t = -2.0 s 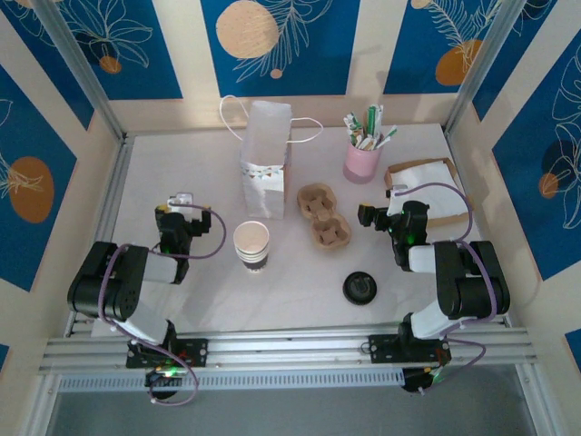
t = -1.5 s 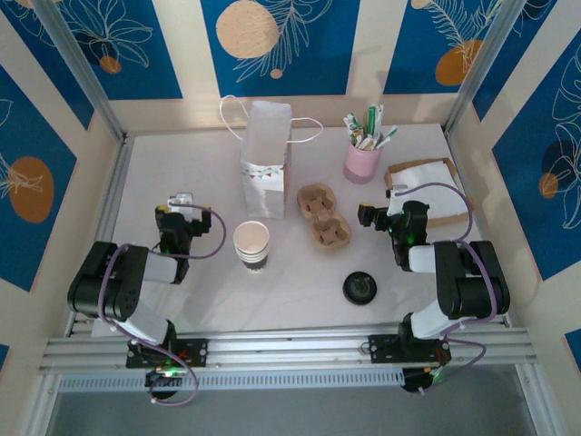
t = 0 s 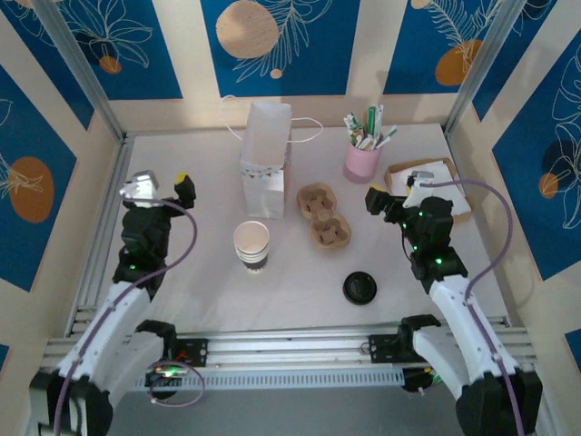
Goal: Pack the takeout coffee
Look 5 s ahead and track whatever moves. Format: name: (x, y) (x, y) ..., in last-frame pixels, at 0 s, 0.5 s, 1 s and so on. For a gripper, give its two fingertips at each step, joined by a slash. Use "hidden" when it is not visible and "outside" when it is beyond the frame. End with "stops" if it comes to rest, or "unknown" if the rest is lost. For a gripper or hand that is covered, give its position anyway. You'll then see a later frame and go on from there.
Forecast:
single paper coffee cup: (251, 243) (251, 243) (251, 243) (251, 243) (251, 243) (251, 243) (251, 243) (251, 243) (249, 243) (251, 238) (262, 231)
robot's left gripper: (146, 182)/(181, 174) (162, 217)/(191, 212) (179, 256)/(203, 245) (209, 265)/(224, 254) (219, 257)/(229, 247) (223, 259)/(230, 249) (226, 257)/(232, 247) stops
robot's right gripper: (374, 186)/(406, 188) (386, 205)/(415, 216) (348, 225)/(367, 232) (290, 234)/(308, 231) (267, 232)/(280, 228) (263, 232)/(273, 229) (265, 233)/(271, 231) (266, 232)/(267, 232) (265, 233)/(265, 233) (262, 229)/(263, 229) (264, 220)/(265, 220)

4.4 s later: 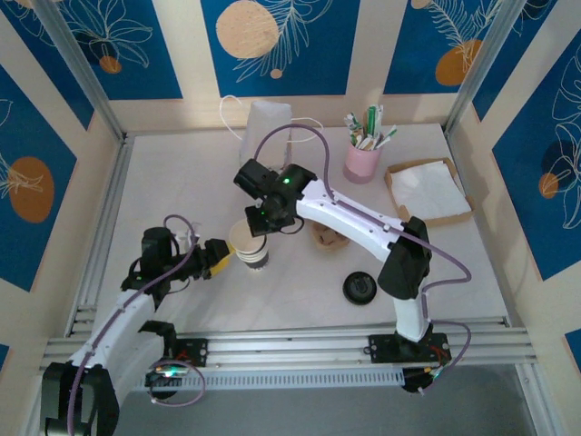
single paper coffee cup: (249, 240) (260, 233) (271, 226) (295, 261) (300, 274) stops
robot's left gripper: (228, 259)/(234, 249) (228, 259)/(234, 249) (218, 253)/(230, 241) (203, 245)/(220, 236) (227, 252)/(249, 250) (246, 252)/(272, 256) (267, 256)/(296, 266) stops
robot's right gripper: (262, 229)/(263, 229) (263, 223)/(264, 223) (284, 210)/(285, 210) (316, 252)/(317, 252) (317, 264)/(319, 264) (309, 267)/(330, 264) (342, 269)/(377, 272) (351, 279)/(385, 287) (346, 282)/(376, 289) stops

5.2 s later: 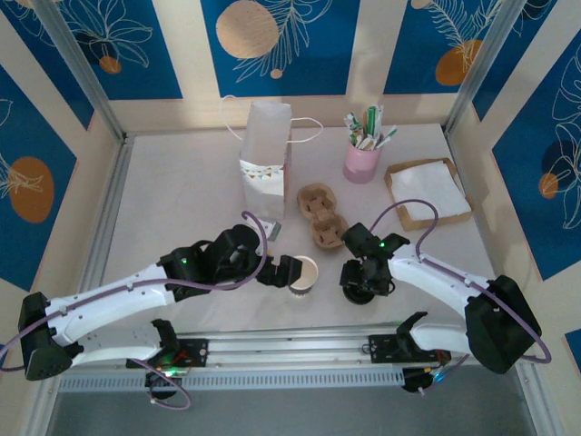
black plastic lid: (360, 287) (361, 286) (363, 280) (366, 274) (373, 267) (375, 259) (374, 256) (375, 256) (375, 255) (376, 254) (369, 253)
black plastic lid: (360, 289) (361, 288) (363, 282) (366, 276) (373, 268) (374, 261) (374, 258) (374, 258) (372, 259) (363, 266) (361, 268)
robot's left gripper: (271, 254)/(300, 265) (271, 254)/(300, 265) (272, 254)/(301, 266) (307, 245)/(323, 251) (333, 243)/(347, 247) (346, 243)/(357, 245) (353, 246)/(361, 246) (355, 246)/(362, 246) (354, 247)/(361, 247) (351, 251)/(358, 251) (336, 233)/(354, 235)
robot's right gripper: (349, 282)/(374, 288) (352, 281)/(376, 287) (353, 278)/(376, 283) (359, 269)/(379, 277) (368, 260)/(386, 271) (373, 250)/(388, 265) (373, 248)/(386, 263) (373, 248)/(386, 262) (373, 248)/(386, 262) (373, 246)/(385, 260) (367, 246)/(380, 259)

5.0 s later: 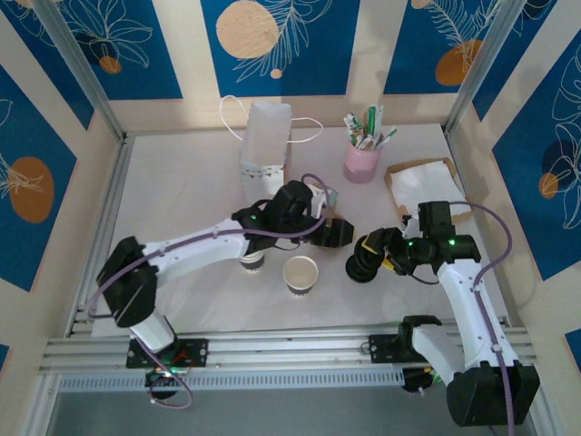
black plastic lid: (369, 253) (348, 257) (324, 264) (313, 267) (302, 270) stops
robot's left gripper: (335, 233)/(354, 235) (275, 227)/(302, 235) (231, 256)/(258, 264) (223, 262)/(251, 269) stops
robot's right gripper: (367, 246)/(380, 259) (343, 252)/(361, 258) (317, 262)/(338, 261) (299, 267)/(321, 263) (293, 268)/(315, 263) stops

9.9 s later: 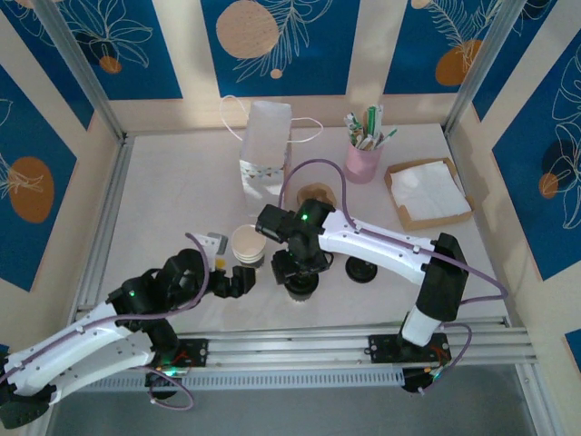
robot's left gripper: (225, 262)/(253, 269) (225, 262)/(253, 269) (225, 262)/(253, 269) (222, 257)/(250, 264) (200, 240)/(224, 248) (185, 263)/(204, 266) (190, 257)/(213, 258) (241, 231)/(270, 237) (255, 221)/(274, 225) (244, 219)/(263, 222) (241, 220)/(261, 223)
robot's right gripper: (287, 279)/(312, 270) (290, 277)/(308, 270) (293, 280)/(310, 274) (291, 270)/(318, 261) (325, 271)/(359, 263) (352, 292)/(380, 288) (340, 277)/(374, 274) (329, 237)/(360, 240) (323, 221)/(343, 220) (318, 209)/(334, 206) (316, 212)/(331, 209)

